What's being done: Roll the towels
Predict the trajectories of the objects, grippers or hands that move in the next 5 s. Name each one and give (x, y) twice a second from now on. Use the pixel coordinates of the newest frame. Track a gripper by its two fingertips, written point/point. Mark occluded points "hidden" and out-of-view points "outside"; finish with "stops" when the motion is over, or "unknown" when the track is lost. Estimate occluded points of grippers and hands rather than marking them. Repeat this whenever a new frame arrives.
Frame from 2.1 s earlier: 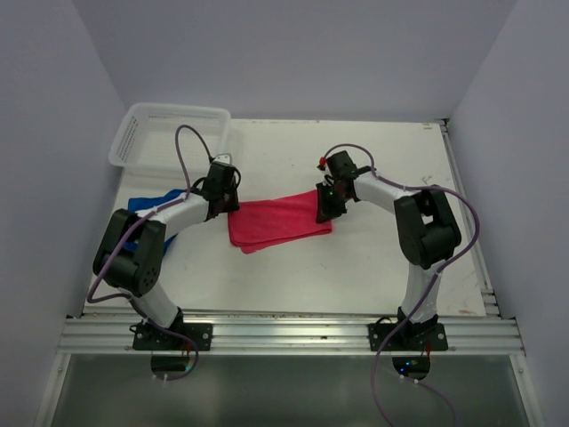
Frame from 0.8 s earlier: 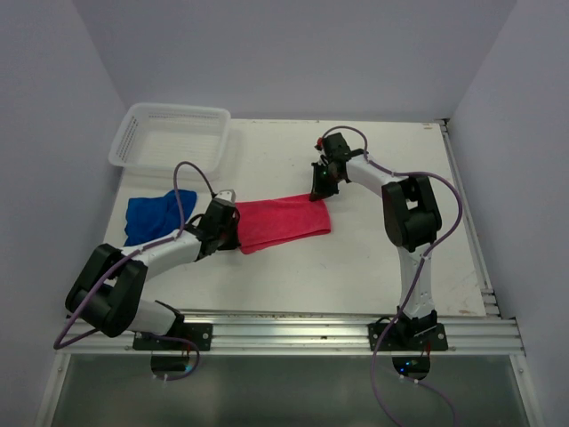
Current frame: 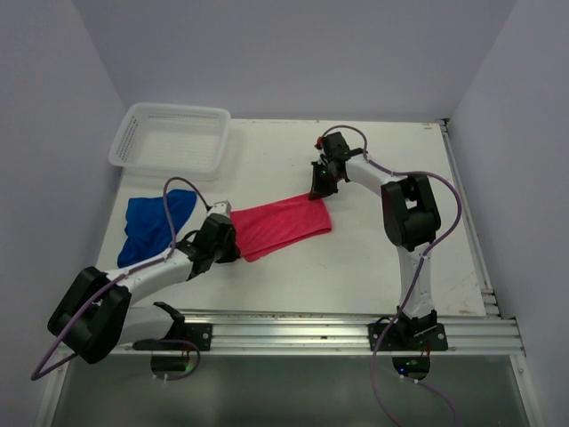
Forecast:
robot's left gripper: (238, 251)/(238, 251) (228, 251)/(247, 248) (229, 215)/(258, 213) (276, 171)/(303, 174) (300, 191)/(322, 194) (305, 193)/(325, 194) (301, 196)/(320, 197) (301, 189)/(321, 189) (306, 193)/(324, 192) (305, 200)/(318, 200) (305, 200)/(315, 199)
robot's right gripper: (312, 198)/(312, 198) (305, 194)/(311, 194) (331, 188)/(340, 191) (328, 215)/(337, 219) (323, 220)/(329, 223) (322, 225)/(324, 226) stops

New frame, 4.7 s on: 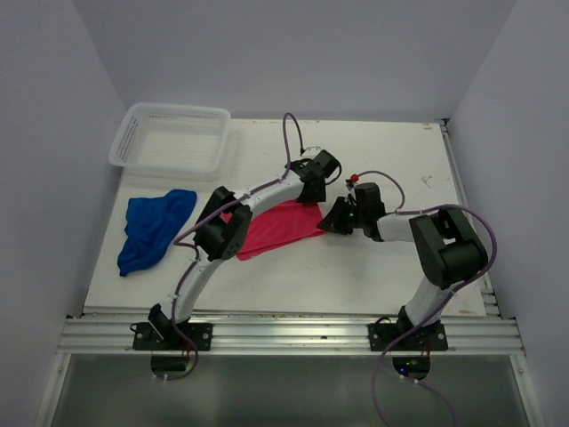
robot's left gripper: (305, 200)/(317, 200) (306, 199)/(314, 199) (314, 200)/(318, 200) (319, 199)/(320, 198) (320, 195)/(321, 195) (316, 197)/(317, 197) (312, 197)/(313, 197) (311, 197)/(312, 197) stops
robot's right gripper: (318, 227)/(319, 227) (322, 228)/(324, 228) (324, 230)/(326, 230) (330, 229)/(332, 228) (330, 226)/(332, 226) (324, 227)/(326, 226) (316, 229)/(318, 228) (305, 230)/(312, 225) (321, 224)/(329, 222) (323, 215)/(330, 218) (315, 220)/(322, 223)

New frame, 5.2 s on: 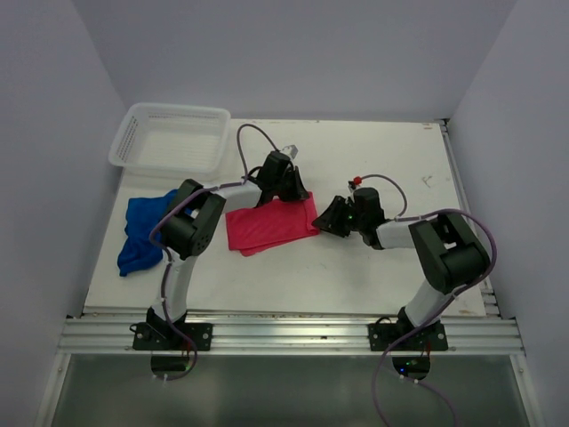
red towel: (271, 224) (271, 225) (274, 231) (274, 233) (275, 236) stops
robot's left gripper: (307, 196)/(308, 196) (305, 195)/(306, 195) (304, 198)/(306, 198) (302, 199)/(305, 199) (300, 198)/(303, 197) (288, 193)/(297, 192) (282, 183)/(291, 182) (280, 181)/(288, 179) (282, 180)/(290, 178) (293, 184)/(300, 184) (307, 202)/(313, 202)
robot's right gripper: (313, 223)/(320, 226) (315, 225)/(316, 226) (319, 228)/(320, 228) (321, 229)/(322, 229) (320, 228)/(321, 227) (324, 232)/(325, 231) (322, 233)/(323, 233) (317, 234)/(318, 233) (310, 238)/(310, 237) stops

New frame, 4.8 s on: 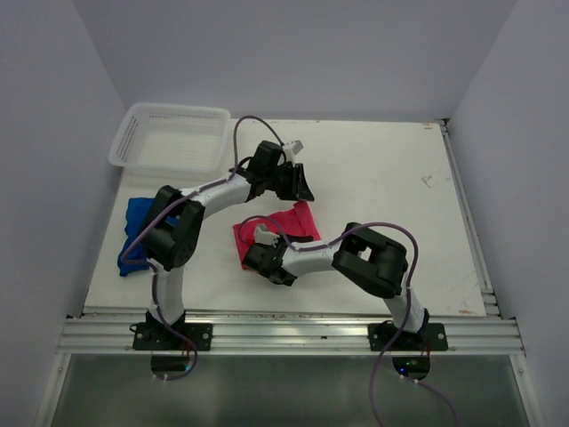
robot's left gripper: (307, 198)/(313, 198) (304, 209)/(310, 209) (304, 210)/(309, 210) (303, 209)/(308, 209) (302, 208)/(307, 208) (301, 208)/(306, 208) (301, 208)/(305, 208) (295, 198)/(300, 197) (294, 193)/(299, 192) (294, 195)/(299, 194) (297, 212)/(301, 212)
robot's right gripper: (309, 238)/(310, 237) (309, 239)/(310, 238) (309, 240)/(312, 236) (306, 240)/(317, 232) (312, 222)/(328, 221) (306, 226)/(319, 229) (312, 230)/(314, 231) (314, 236)/(316, 235) (312, 235)/(315, 234) (304, 240)/(306, 238) (303, 241)/(304, 239)

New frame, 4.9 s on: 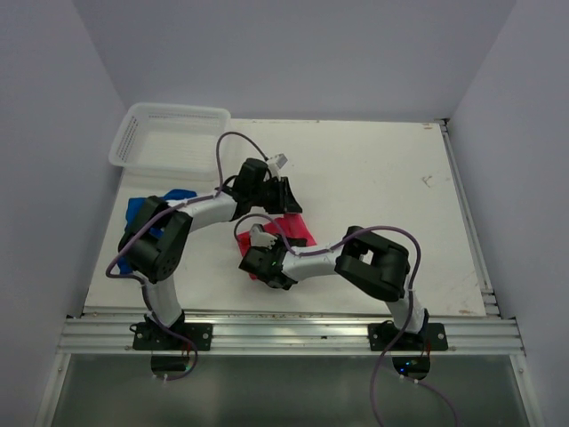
red towel: (276, 246) (276, 247) (276, 248) (276, 249) (276, 249) (278, 249) (280, 248) (287, 246) stops
robot's left gripper: (296, 210)/(301, 210) (294, 217)/(299, 217) (294, 219)/(299, 219) (295, 218)/(300, 218) (295, 218)/(300, 218) (295, 218)/(299, 218) (294, 218)/(298, 218) (297, 198)/(302, 198) (297, 200)/(302, 199) (296, 204)/(302, 204) (304, 220)/(309, 220)
robot's right gripper: (303, 241)/(304, 239) (303, 241)/(304, 239) (303, 246)/(310, 238) (304, 245)/(316, 237) (302, 227)/(317, 225) (301, 235)/(315, 235) (303, 237)/(306, 237) (317, 234)/(319, 233) (314, 234)/(316, 232) (306, 238)/(308, 236) (307, 238)/(308, 236)

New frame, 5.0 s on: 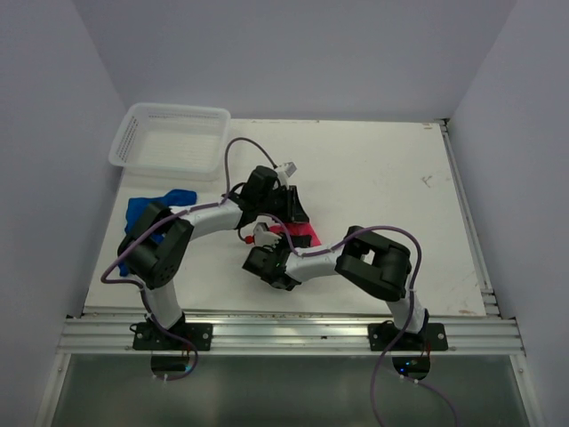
red towel: (287, 248) (288, 250) (290, 254) (291, 258) (292, 260) (292, 261) (291, 261) (289, 261) (287, 261) (287, 259) (291, 255)
robot's left gripper: (304, 220)/(309, 220) (308, 223)/(312, 223) (307, 227)/(312, 227) (309, 228)/(313, 228) (305, 228)/(310, 228) (303, 227)/(307, 227) (301, 227)/(306, 227) (299, 228)/(304, 228) (297, 226)/(302, 227) (290, 217)/(296, 217) (289, 203)/(294, 203)
robot's right gripper: (307, 238)/(308, 236) (306, 238)/(308, 236) (307, 243)/(313, 235) (309, 248)/(319, 236) (310, 249)/(331, 232) (311, 245)/(337, 232) (319, 223)/(333, 221) (307, 241)/(319, 241) (310, 248)/(314, 248) (314, 244)/(318, 242) (315, 242)/(319, 239)

